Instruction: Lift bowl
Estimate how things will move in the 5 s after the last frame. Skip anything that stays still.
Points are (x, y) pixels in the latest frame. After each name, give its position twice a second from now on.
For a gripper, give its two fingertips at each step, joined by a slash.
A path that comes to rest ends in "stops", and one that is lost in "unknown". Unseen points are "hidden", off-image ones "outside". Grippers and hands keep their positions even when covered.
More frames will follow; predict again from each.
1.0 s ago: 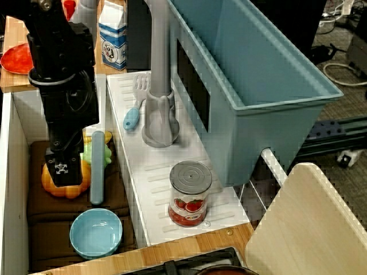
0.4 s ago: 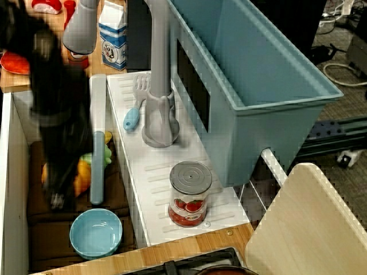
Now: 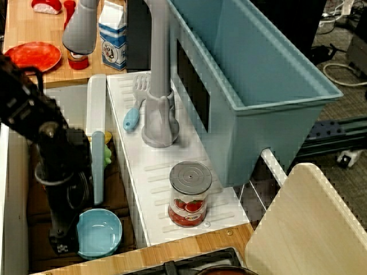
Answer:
light blue bowl: (96, 234) (96, 234) (96, 234) (98, 234) (101, 233) (95, 234) (84, 232) (83, 227) (74, 218) (64, 207) (54, 199)
black robot gripper: (68, 253)/(68, 225) (77, 261)/(77, 233) (89, 272)/(88, 243) (103, 269)/(101, 243) (105, 262)/(103, 244) (95, 259)/(95, 247) (88, 256)/(88, 249) (89, 252)/(88, 245) (79, 243)/(79, 236) (68, 231)/(68, 224) (58, 221)/(58, 214)

